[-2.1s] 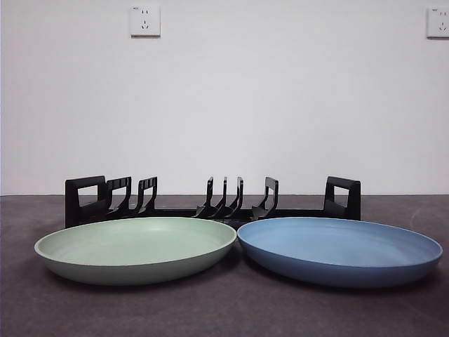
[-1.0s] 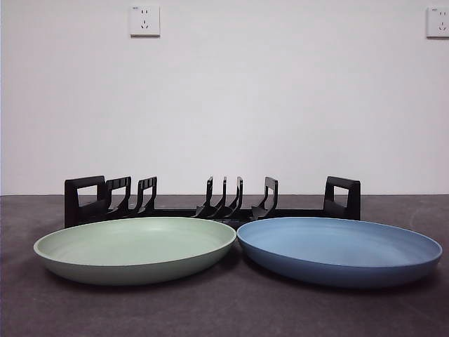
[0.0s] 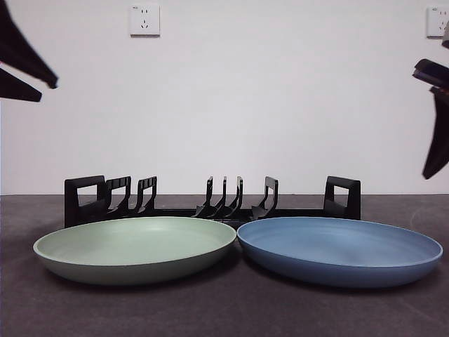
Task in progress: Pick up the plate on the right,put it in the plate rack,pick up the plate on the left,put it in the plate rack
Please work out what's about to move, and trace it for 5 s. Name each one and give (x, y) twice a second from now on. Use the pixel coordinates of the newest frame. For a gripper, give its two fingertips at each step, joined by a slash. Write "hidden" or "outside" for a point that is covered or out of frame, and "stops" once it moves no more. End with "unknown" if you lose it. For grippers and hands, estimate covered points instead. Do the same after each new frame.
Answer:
blue plate: (340, 251) (340, 251) (339, 240) (317, 196) (268, 143) (250, 137) (216, 117) (179, 71) (157, 85) (138, 131) (129, 153)
left gripper: (55, 84)/(40, 98) (117, 66)/(89, 79) (167, 97)/(144, 104) (192, 109)/(182, 98) (182, 145)/(190, 99) (175, 175)/(177, 128) (190, 139)/(185, 115) (184, 54)/(174, 45) (166, 52)/(155, 48) (147, 100)/(137, 97) (137, 126)/(128, 123)
right gripper: (426, 176)/(448, 191) (412, 237)/(446, 250) (416, 239)/(428, 244) (396, 191)/(406, 194) (354, 135)/(364, 140) (342, 119)/(356, 129) (321, 44)/(349, 68) (318, 0)/(356, 28) (324, 0)/(363, 26) (325, 0)/(364, 28) (328, 1)/(367, 29)

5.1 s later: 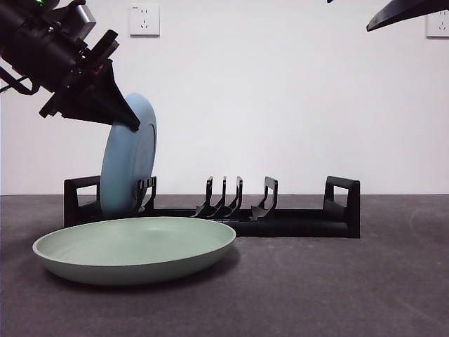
green plate: (135, 250) (135, 250) (135, 250) (135, 250) (134, 251) (145, 229) (188, 176) (222, 156) (232, 155) (251, 150) (289, 104)
left gripper: (137, 128)/(127, 125) (139, 127)/(119, 138) (123, 49)/(94, 64) outside outside outside (188, 101)/(201, 75) (208, 178)/(218, 140) (217, 181)/(222, 151) (247, 163)/(246, 140) (303, 85)/(294, 75)
right gripper: (328, 1)/(368, 29) (328, 3)/(367, 31) (295, 36)/(326, 63) (238, 183)/(273, 204) (223, 240)/(249, 252) (241, 226)/(250, 227) (279, 175)/(289, 176) (309, 151)/(320, 152) (316, 138)/(327, 139) (340, 58)/(362, 75) (377, 5)/(405, 21)

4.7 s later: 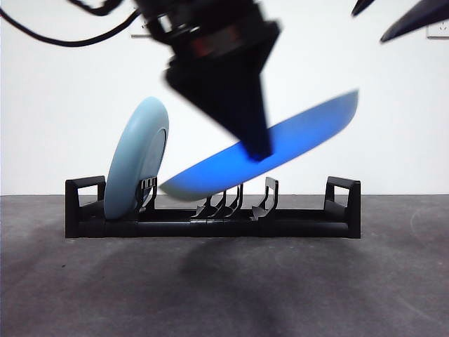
green plate: (261, 147) (304, 78) (247, 60) (256, 107) (261, 145) (262, 160) (266, 161) stops
left gripper: (262, 156)/(260, 136) (327, 41)/(313, 39) (257, 11)/(245, 13) (269, 65)/(258, 66) (275, 112)/(264, 112) (272, 97)/(259, 102) outside outside outside outside outside
right gripper: (354, 14)/(382, 41) (391, 0)/(420, 8) (391, 0)/(420, 8) (391, 0)/(419, 8) (391, 0)/(419, 7) (396, 0)/(420, 9) (394, 0)/(413, 9) outside outside outside outside

